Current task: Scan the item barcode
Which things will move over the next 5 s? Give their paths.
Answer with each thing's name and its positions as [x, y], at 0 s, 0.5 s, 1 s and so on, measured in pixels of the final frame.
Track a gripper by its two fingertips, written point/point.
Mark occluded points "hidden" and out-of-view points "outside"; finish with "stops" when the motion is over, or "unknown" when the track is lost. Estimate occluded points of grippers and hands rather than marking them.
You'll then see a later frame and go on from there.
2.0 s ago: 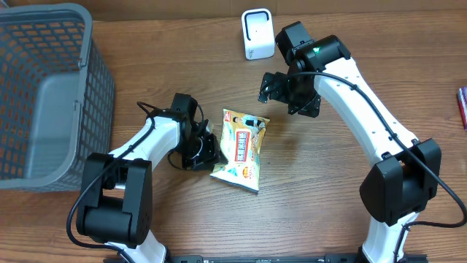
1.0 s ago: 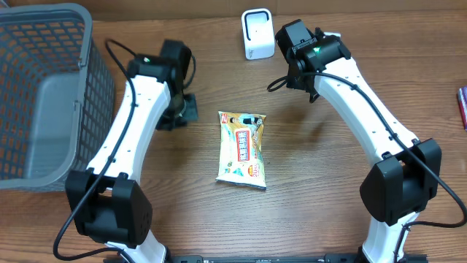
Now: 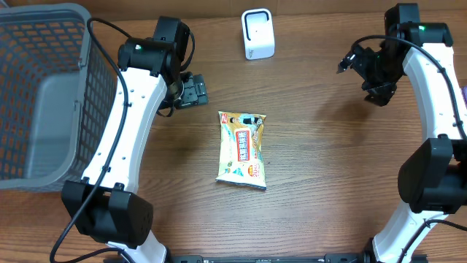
yellow snack packet: [242, 150] [242, 150] [241, 150] [251, 148] [305, 140] [337, 137] [339, 142] [316, 149] [298, 154] [299, 154] [306, 155]
robot's left gripper: [159, 109]/[197, 100] [172, 118]/[208, 110] [168, 120]/[201, 111] [172, 128]/[201, 120] [173, 137]/[202, 130] [173, 136]/[202, 128] [173, 135]/[202, 128] [179, 136]/[208, 129] [234, 140]/[261, 135] [257, 142]/[285, 137] [269, 145]/[293, 138]
robot's right gripper: [338, 73]/[365, 98] [255, 111]/[284, 121] [239, 120]/[267, 131] [242, 126]/[253, 132] [296, 116]/[296, 116] [347, 97]/[347, 97] [315, 119]/[319, 120] [265, 104]/[303, 110] [338, 83]/[375, 99] [347, 83]/[384, 100] [339, 85]/[376, 100]

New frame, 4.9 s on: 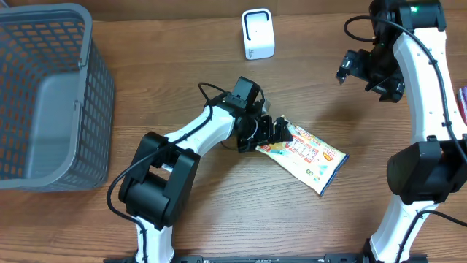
yellow snack packet: [301, 155] [308, 151] [250, 129] [183, 114] hidden [249, 137] [249, 137] [248, 137] [244, 137] [243, 138] [251, 137]
robot's left gripper: [262, 147]/[290, 140] [281, 149]/[281, 149] [218, 117]/[218, 117] [177, 94]/[177, 94] [228, 116]/[228, 116] [247, 125]/[283, 130] [216, 106]/[216, 106] [225, 131]/[225, 131] [195, 121]/[195, 121] [225, 138]/[225, 138] [199, 149]/[199, 149]
robot's right gripper: [342, 84]/[379, 100] [337, 86]/[374, 100] [333, 105]/[369, 117] [317, 121]/[350, 133] [328, 123]/[361, 136] [350, 95]/[385, 113] [311, 99]/[311, 99] [270, 129]/[270, 129] [302, 132]/[302, 132] [256, 133]/[256, 133] [288, 146]/[288, 146]

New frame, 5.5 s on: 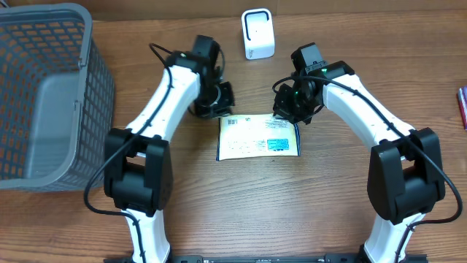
yellow snack packet: [258, 137] [239, 135] [231, 136] [228, 136] [228, 136] [228, 136] [228, 136] [223, 137] [256, 129] [338, 101] [343, 128]
robot's left gripper: [227, 114]/[227, 114] [220, 129]/[220, 129] [181, 109]/[200, 102] [165, 114]/[197, 100] [163, 137]/[191, 124] [181, 146]/[207, 133] [185, 142]/[209, 129] [190, 141]/[213, 130] [183, 133]/[211, 121] [181, 116]/[213, 103] [181, 116]/[213, 103]
robot's right gripper: [276, 116]/[277, 117] [287, 133]/[287, 133] [286, 109]/[302, 116] [241, 110]/[269, 115] [241, 114]/[269, 121] [241, 119]/[269, 126] [241, 120]/[269, 128] [243, 134]/[244, 134] [279, 122]/[279, 122] [349, 87]/[349, 87] [353, 114]/[353, 114]

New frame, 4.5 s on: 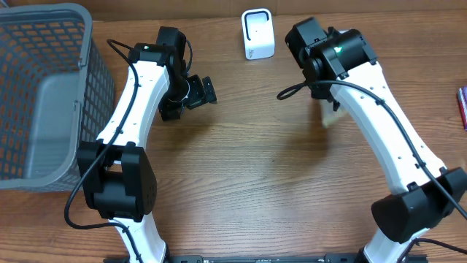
yellow snack packet: [338, 101] [343, 128] [327, 140] [298, 145] [298, 145] [298, 145] [298, 145] [294, 141] [280, 81] [267, 42] [259, 39]
robot's right gripper: [349, 87]/[349, 87] [353, 114]/[353, 114] [293, 127]/[310, 125] [282, 111]/[321, 116] [296, 103]/[323, 129] [293, 125]/[309, 154] [299, 136]/[305, 150] [296, 127]/[296, 127] [283, 69]/[283, 69] [272, 30]/[272, 30] [261, 31]/[261, 31]

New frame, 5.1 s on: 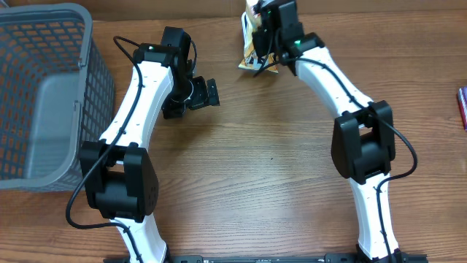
yellow snack packet: [258, 40] [303, 32] [348, 23] [449, 61] hidden hidden hidden hidden hidden hidden hidden
robot's right gripper: [259, 34]/[259, 34] [261, 37]/[261, 37] outside outside outside outside outside [428, 93]/[465, 126] [406, 120]/[440, 150] [405, 118]/[439, 148] [367, 134]/[409, 136]

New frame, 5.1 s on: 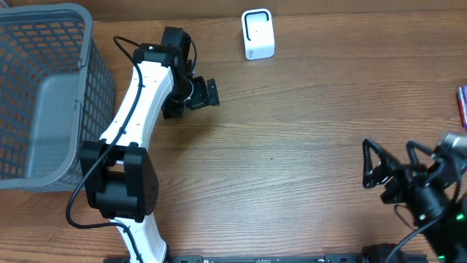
robot's left gripper: [183, 114]/[216, 104] [183, 114]/[216, 104] [183, 114]/[216, 104] [183, 114]/[216, 104] [183, 114]/[216, 104] [183, 114]/[216, 104] [182, 114]/[215, 104] [186, 93]/[223, 89] [170, 125]/[206, 126] [142, 146]/[180, 145] [144, 162]/[182, 162]
robot's right gripper: [365, 140]/[405, 142] [345, 144]/[381, 140] [339, 149]/[372, 142] [336, 151]/[369, 147] stops

